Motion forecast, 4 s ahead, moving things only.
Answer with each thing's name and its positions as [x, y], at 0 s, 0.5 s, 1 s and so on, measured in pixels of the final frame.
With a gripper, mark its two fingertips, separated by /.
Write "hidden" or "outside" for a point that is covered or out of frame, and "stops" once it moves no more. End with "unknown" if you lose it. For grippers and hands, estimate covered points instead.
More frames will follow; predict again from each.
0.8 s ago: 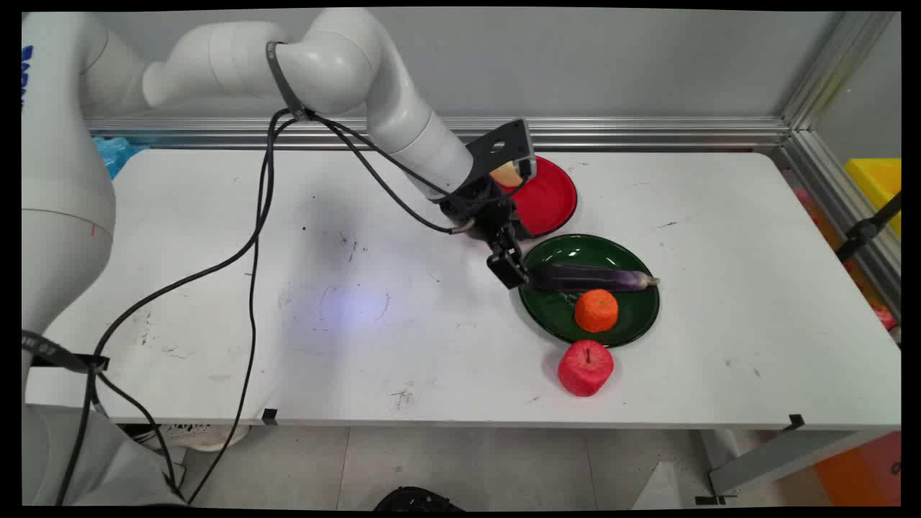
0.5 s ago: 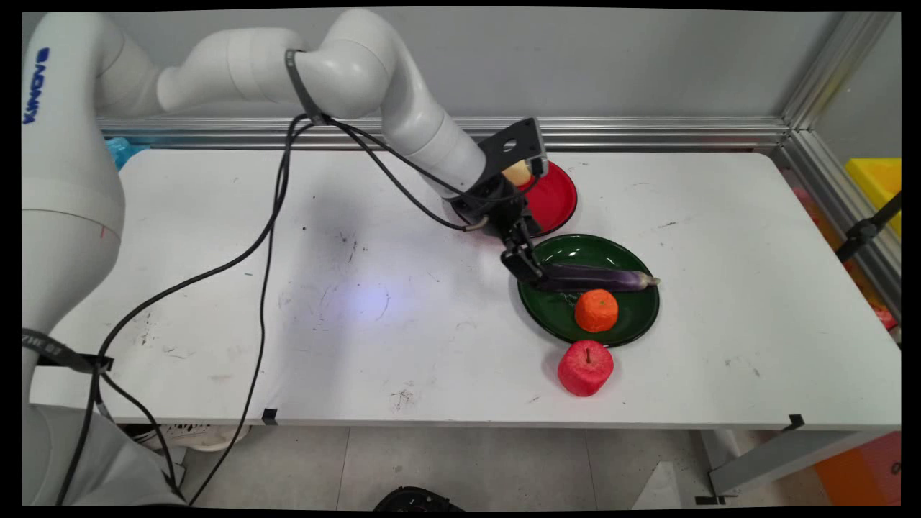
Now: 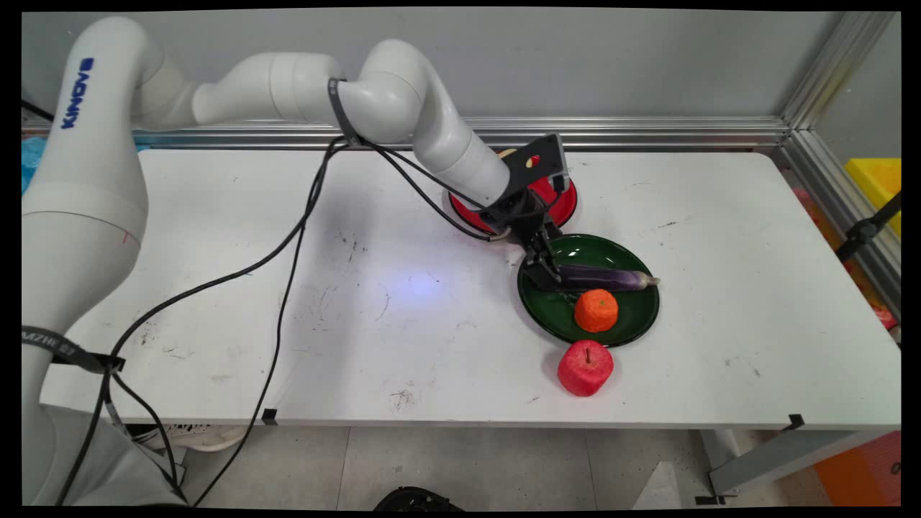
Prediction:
purple eggplant: [589, 279] [589, 273] [589, 266] [587, 259] [564, 234] [542, 209] [523, 192] [518, 194] [516, 195]
robot gripper: [550, 291]/[558, 270] [554, 284]/[562, 266] [558, 277]/[565, 261] [560, 269]/[567, 255] [538, 244]/[545, 230] [516, 220]/[523, 206] [497, 201]/[505, 189] stops

